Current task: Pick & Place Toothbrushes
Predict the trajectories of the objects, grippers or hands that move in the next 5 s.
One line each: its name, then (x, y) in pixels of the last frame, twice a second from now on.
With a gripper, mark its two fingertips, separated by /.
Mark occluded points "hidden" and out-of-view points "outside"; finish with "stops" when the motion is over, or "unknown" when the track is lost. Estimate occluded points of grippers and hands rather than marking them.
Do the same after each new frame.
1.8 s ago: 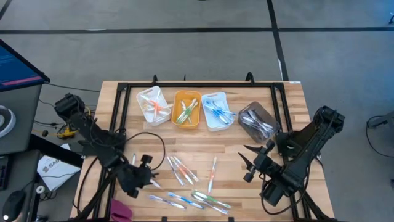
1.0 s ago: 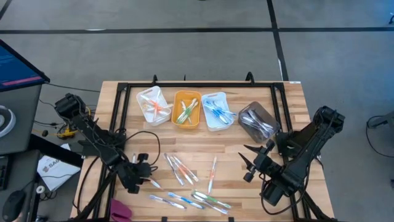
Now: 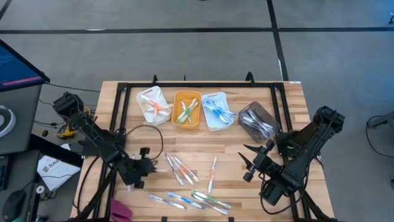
orange and white toothbrush: (149, 169) (151, 118) (153, 110) (154, 102) (155, 101) (156, 104) (157, 107) stops
robot's left gripper: (156, 170)/(156, 170) (153, 111)/(153, 112) (151, 96)/(151, 96) (155, 95)/(156, 95) (156, 98)/(157, 98) (153, 101)/(156, 101) (170, 122)/(171, 125) (171, 151)/(171, 154) (173, 150)/(172, 154) (174, 149)/(173, 153) (181, 150)/(180, 160)

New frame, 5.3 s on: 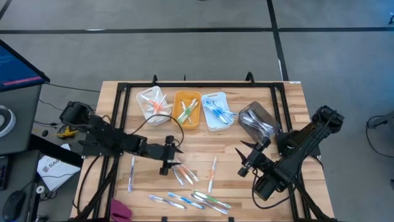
orange and white toothbrush: (185, 168) (186, 166) (186, 164) (187, 158) (178, 140) (166, 121) (154, 101) (156, 102) (157, 103) stops
robot's left gripper: (183, 153)/(181, 163) (184, 160)/(182, 168) (181, 156)/(181, 163) (182, 157)/(182, 158) (167, 125)/(167, 125) (147, 106)/(148, 106) (152, 106)/(152, 106) (154, 107)/(154, 107) (155, 109)/(156, 109) stops

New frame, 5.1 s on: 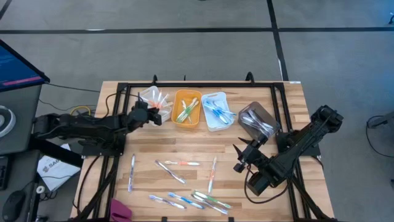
robot's left gripper: (156, 108)/(159, 109) (163, 115)/(165, 117) (170, 137)/(171, 141) (171, 145)/(172, 149) (172, 145)/(172, 149) (172, 145)/(173, 149) (172, 145)/(172, 149) (172, 145)/(172, 149) (170, 151)/(171, 155) (167, 158)/(167, 162) (167, 158)/(167, 163)
robot's right gripper: (233, 144)/(238, 138) (232, 145)/(237, 139) (223, 173)/(222, 166) (223, 194)/(220, 187) (221, 214)/(218, 206) (216, 214)/(214, 207) (213, 212)/(212, 205) (207, 210)/(207, 199) (210, 209)/(210, 201) (212, 204)/(212, 199) (218, 196)/(218, 196)

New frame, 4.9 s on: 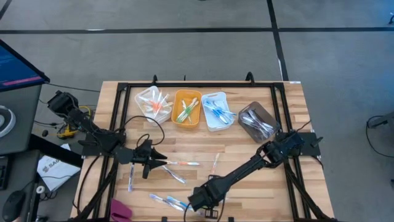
gray and white toothbrush: (207, 199) (211, 188) hidden hidden hidden (257, 124) stops
robot's left gripper: (167, 158)/(167, 163) (166, 160)/(166, 165) (161, 172)/(160, 176) (158, 171)/(158, 175) (159, 166)/(159, 171) (159, 167)/(159, 171) (160, 167)/(160, 171) (163, 173)/(162, 179) (171, 176)/(171, 181) (175, 175)/(174, 181) (177, 172)/(173, 181)
robot's right gripper: (214, 199)/(214, 198) (218, 186)/(218, 185) (232, 145)/(232, 144) (254, 121)/(254, 121) (259, 121)/(259, 121) (257, 125)/(262, 121) (258, 124)/(266, 119) (245, 128)/(253, 121) (230, 164)/(233, 154) (223, 183)/(225, 172) (218, 197)/(220, 186)

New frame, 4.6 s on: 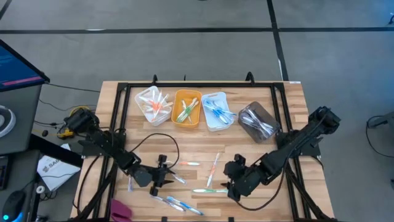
gray and white toothbrush: (171, 172) (169, 173) (168, 174) (171, 175) (176, 184) (182, 190) (182, 190) (183, 189) (199, 184) (217, 165) (235, 142)
robot's left gripper: (175, 174)/(174, 181) (176, 172)/(173, 182) (175, 174)/(174, 178) (179, 174)/(179, 175) (186, 183)/(186, 184) (191, 191)/(191, 192) (192, 189)/(192, 190) (192, 189)/(192, 191) (193, 187)/(190, 196) (190, 180)/(187, 192) (175, 169)/(171, 179)
robot's right gripper: (222, 185)/(224, 174) (217, 198)/(218, 186) (213, 202)/(212, 190) (212, 199)/(210, 186) (196, 194)/(196, 181) (185, 192)/(185, 178) (181, 193)/(181, 180) (181, 189)/(181, 187) (190, 189)/(190, 189) (233, 154)/(233, 154) (257, 124)/(258, 124)

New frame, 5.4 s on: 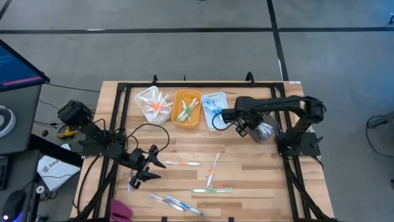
gray and white toothbrush: (249, 123) (254, 125) (255, 126) (256, 127) (257, 129) (255, 128) (254, 128) (255, 126) (263, 127) (267, 128) (266, 128)
robot's right gripper: (258, 124)/(258, 123) (262, 126)/(263, 125) (262, 127)/(262, 126) (260, 127)/(261, 127) (265, 132)/(266, 131) (258, 133)/(262, 130) (257, 125)/(260, 122) (257, 122)/(259, 119) (258, 120)/(259, 120) (263, 122)/(263, 122) (260, 126)/(262, 123)

